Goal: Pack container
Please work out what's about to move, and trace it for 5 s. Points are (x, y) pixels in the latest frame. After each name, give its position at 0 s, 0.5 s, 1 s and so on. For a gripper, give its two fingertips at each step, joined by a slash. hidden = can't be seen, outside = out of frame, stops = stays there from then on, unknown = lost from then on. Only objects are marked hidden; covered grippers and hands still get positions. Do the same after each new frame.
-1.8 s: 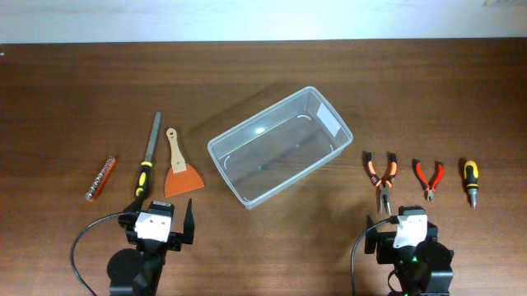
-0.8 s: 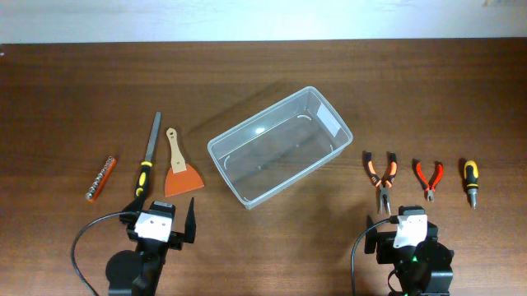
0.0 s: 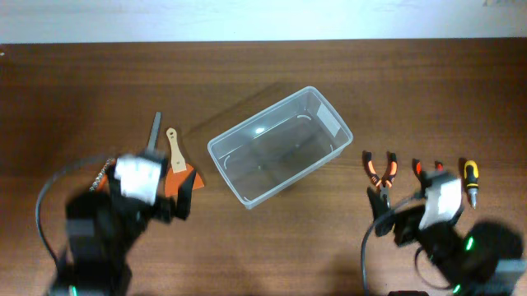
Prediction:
clear plastic container: (280, 146) (280, 146) (280, 146) (280, 146) (279, 145) (278, 139) (282, 133) stops
robot's left gripper: (145, 154)/(192, 170) (176, 115)/(210, 122) (251, 166)/(251, 166) (270, 199)/(270, 199) (267, 208)/(267, 208) (251, 192)/(251, 192) (228, 170)/(228, 170) (218, 156)/(222, 158) (117, 123)/(141, 125) (88, 142)/(134, 136) (140, 145)/(177, 141)
robot's right gripper: (370, 189)/(417, 172) (361, 126)/(401, 117) (346, 127)/(354, 129) (332, 138)/(332, 138) (335, 140)/(335, 140) (334, 147)/(334, 147) (336, 156)/(336, 156) (339, 122)/(339, 122) (393, 96)/(416, 97) (399, 143)/(433, 154) (395, 148)/(430, 158)

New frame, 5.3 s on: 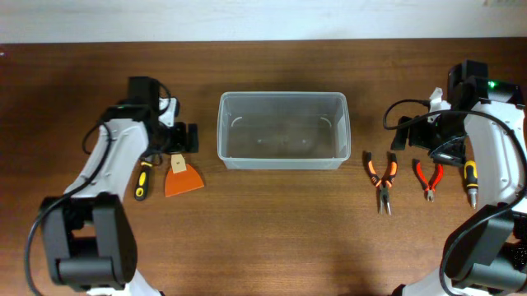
orange scraper with wooden handle: (181, 165) (181, 165) (182, 165) (182, 165) (227, 143) (272, 122) (272, 139) stops
robot's left gripper: (160, 148)/(196, 145) (167, 162)/(195, 156) (173, 165)/(186, 162) (178, 164)/(187, 163) (203, 81)/(213, 88) (270, 109)/(270, 121) (271, 136)/(270, 146) (253, 109)/(264, 143) (138, 98)/(177, 120) (117, 178)/(153, 178) (128, 177)/(151, 178)

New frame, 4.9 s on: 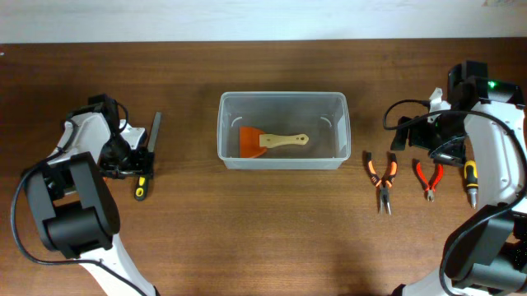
metal file with black and yellow handle: (148, 157) (150, 157) (152, 157) (174, 115) (196, 73) (220, 82) (245, 104) (270, 126) (275, 131) stops
robot's left gripper: (127, 178)/(153, 178) (138, 172)/(160, 174) (147, 172)/(157, 172) (148, 173)/(154, 173) (170, 87)/(176, 89) (274, 87)/(274, 92) (277, 114)/(277, 114) (216, 78)/(230, 98) (107, 133)/(130, 140) (92, 170)/(110, 171) (95, 175)/(113, 178)

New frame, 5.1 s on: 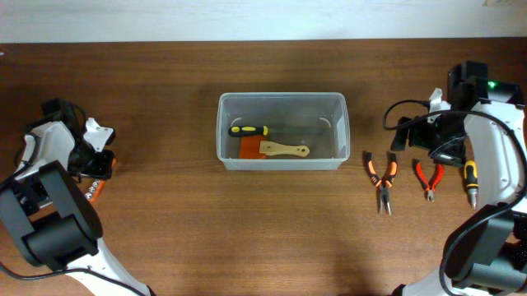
orange socket rail: (100, 178) (101, 179) (110, 173) (185, 88) hidden hidden (284, 118) stops
orange and black needle-nose pliers: (381, 181) (381, 181) (381, 181) (381, 181) (381, 181) (381, 181) (381, 181) (381, 181) (381, 181) (382, 176) (388, 151)
robot's left gripper: (96, 175)/(111, 177) (102, 178)/(111, 180) (112, 171)/(114, 171) (198, 85)/(200, 87) (293, 104)/(293, 107) (282, 93)/(287, 128) (209, 34)/(242, 75) (59, 97)/(106, 93) (46, 119)/(91, 109) stops
robot's right gripper: (393, 148)/(431, 160) (393, 148)/(431, 160) (393, 148)/(431, 160) (393, 148)/(431, 160) (393, 148)/(431, 160) (393, 148)/(431, 160) (394, 135)/(432, 146) (393, 147)/(422, 156) (387, 170)/(407, 178) (389, 179)/(395, 182) (392, 179)/(392, 179)

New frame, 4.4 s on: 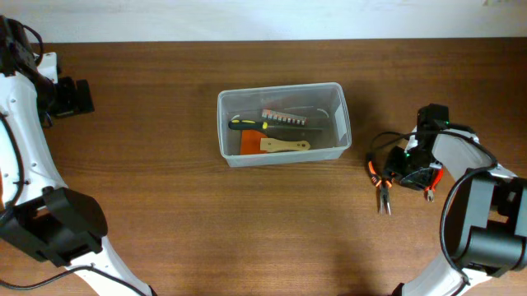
orange and black needle-nose pliers: (381, 181) (386, 156) (392, 132) (333, 121) (305, 124) (297, 134) stops
robot's right gripper: (384, 176)/(400, 184) (391, 179)/(392, 180) (400, 138)/(400, 138) (326, 112)/(326, 112) (298, 105)/(298, 105) (296, 135)/(319, 107) (363, 87)/(406, 71) (421, 137)/(456, 145) (402, 166)/(430, 168) (408, 175)/(418, 175) (412, 173)/(413, 174)

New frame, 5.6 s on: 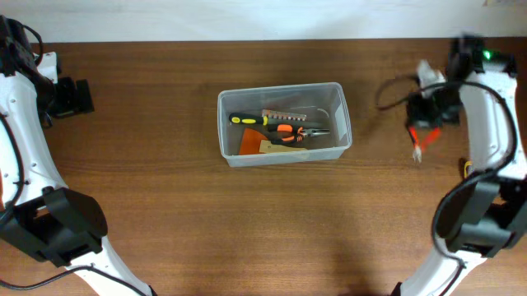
small red cutting pliers: (422, 139) hidden hidden hidden (249, 138) stops
stubby yellow and black screwdriver: (471, 183) (471, 183) (471, 183) (471, 183) (471, 183) (471, 183) (471, 183) (471, 183) (469, 180) (467, 164) (464, 134)
robot's right gripper: (407, 125)/(407, 125) (275, 98)/(275, 98) (264, 129)/(264, 128) (254, 138)/(254, 138) (248, 149)/(248, 130) (378, 57)/(403, 44) (484, 127)/(509, 140) (458, 163)/(482, 171) (454, 181)/(474, 187) (462, 180)/(468, 182) (444, 105)/(449, 106)

